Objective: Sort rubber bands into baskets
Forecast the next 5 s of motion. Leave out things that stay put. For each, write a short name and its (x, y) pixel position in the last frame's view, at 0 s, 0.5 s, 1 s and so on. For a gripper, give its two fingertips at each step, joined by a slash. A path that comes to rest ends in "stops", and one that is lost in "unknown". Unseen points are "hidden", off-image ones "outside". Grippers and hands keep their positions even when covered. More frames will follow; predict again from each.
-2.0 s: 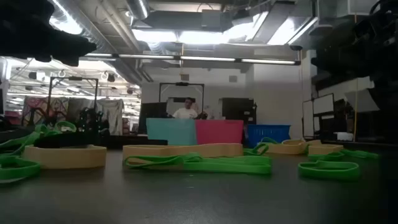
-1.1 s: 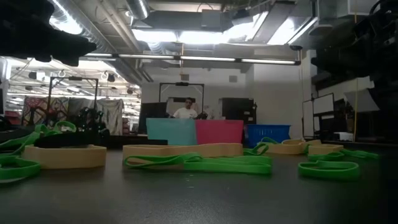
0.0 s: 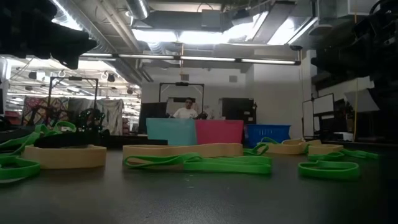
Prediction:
black rubber band: (136, 144) (136, 144) (136, 144) (136, 144) (136, 144) (137, 140) (148, 126) (170, 100) (166, 104) (172, 112) hidden
left gripper: (97, 44)/(94, 42) (105, 26)/(101, 17) (141, 21)/(137, 12) (153, 73)/(153, 69) (131, 133)/(137, 128) (129, 141)/(136, 137) (153, 114)/(156, 112) (178, 75)/(181, 73) (173, 80)/(176, 77) (174, 90)/(176, 87) (168, 92)/(173, 88)

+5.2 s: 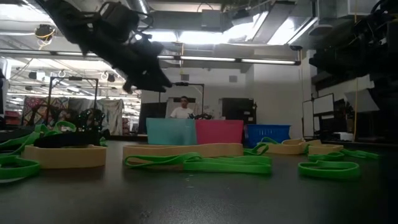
green rubber band: (99, 142) (99, 142) (99, 143) (129, 117) (165, 84) (195, 57) hidden hidden hidden hidden hidden
left gripper: (165, 91)/(172, 86) (105, 129)/(112, 125) (96, 141)/(101, 140) (127, 115)/(131, 113) (164, 80)/(167, 77) (195, 56)/(198, 53) (205, 78)/(210, 75) (215, 100)/(223, 96) (240, 86)/(248, 78) (259, 90)/(264, 84) (276, 136)/(280, 132)

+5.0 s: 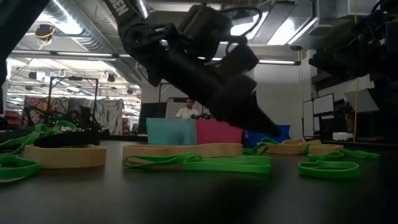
left gripper: (276, 136)/(280, 132) (264, 152)/(268, 149) (260, 145)/(263, 142) (248, 128)/(252, 125) (233, 110)/(239, 106) (213, 96)/(219, 92) (167, 100)/(172, 96) (121, 104)/(125, 100) (91, 113)/(95, 111) (71, 127)/(76, 125) (64, 134)/(70, 133)

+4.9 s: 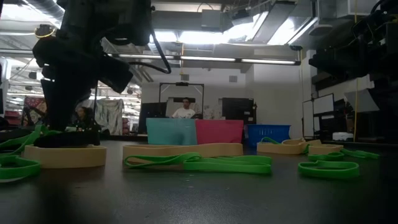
green rubber band: (53, 133) (88, 123) (122, 114) (157, 106) (192, 98) (220, 92) hidden hidden hidden hidden hidden
left gripper: (55, 138)/(61, 137) (99, 117)/(104, 116) (143, 97)/(148, 94) (172, 86)/(176, 84) (197, 78)/(200, 76) (216, 76)/(219, 74) (211, 93)/(217, 90) (208, 101)/(215, 95) (159, 110)/(164, 103) (76, 128)/(81, 125) (51, 136)/(57, 134)

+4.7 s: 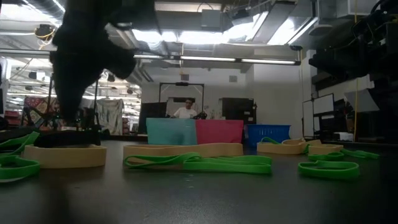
green rubber band: hidden hidden hidden (180, 87) (216, 78) (221, 110) hidden hidden hidden hidden hidden
left gripper: (67, 126)/(72, 123) (41, 142)/(47, 141) (102, 117)/(107, 115) (163, 92)/(168, 89) (220, 73)/(223, 71) (221, 104)/(225, 101) (223, 112)/(229, 108) (223, 117)/(236, 113) (229, 117)/(241, 112) (242, 111)/(251, 104) (243, 111)/(251, 104)
right gripper: (308, 60)/(310, 63) (308, 60)/(310, 63) (308, 60)/(310, 63) (308, 60)/(310, 63) (308, 60)/(310, 63) (308, 60)/(310, 63) (308, 53)/(310, 56) (301, 62)/(305, 65) (294, 96)/(310, 98) (287, 127)/(300, 133) (289, 137)/(299, 144)

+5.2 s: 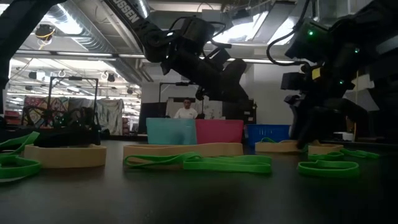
tan rubber band: (300, 144) (298, 144) (298, 144) (297, 143) (296, 143) (297, 144) (291, 138) (279, 126) (267, 113) (258, 103) hidden
left gripper: (243, 111)/(251, 105) (243, 111)/(251, 105) (243, 111)/(251, 105) (243, 111)/(251, 105) (243, 111)/(251, 105) (243, 111)/(251, 105) (239, 98)/(249, 94) (236, 83)/(245, 78) (232, 68)/(240, 62) (230, 56)/(237, 49) (231, 54)/(237, 47)
right gripper: (290, 141)/(299, 148) (294, 144)/(297, 147) (294, 144)/(298, 147) (289, 141)/(294, 144) (285, 138)/(289, 141) (289, 144)/(295, 147) (281, 134)/(285, 137) (272, 116)/(275, 119) (263, 98)/(266, 100) (256, 85)/(259, 87) (260, 93)/(264, 94)

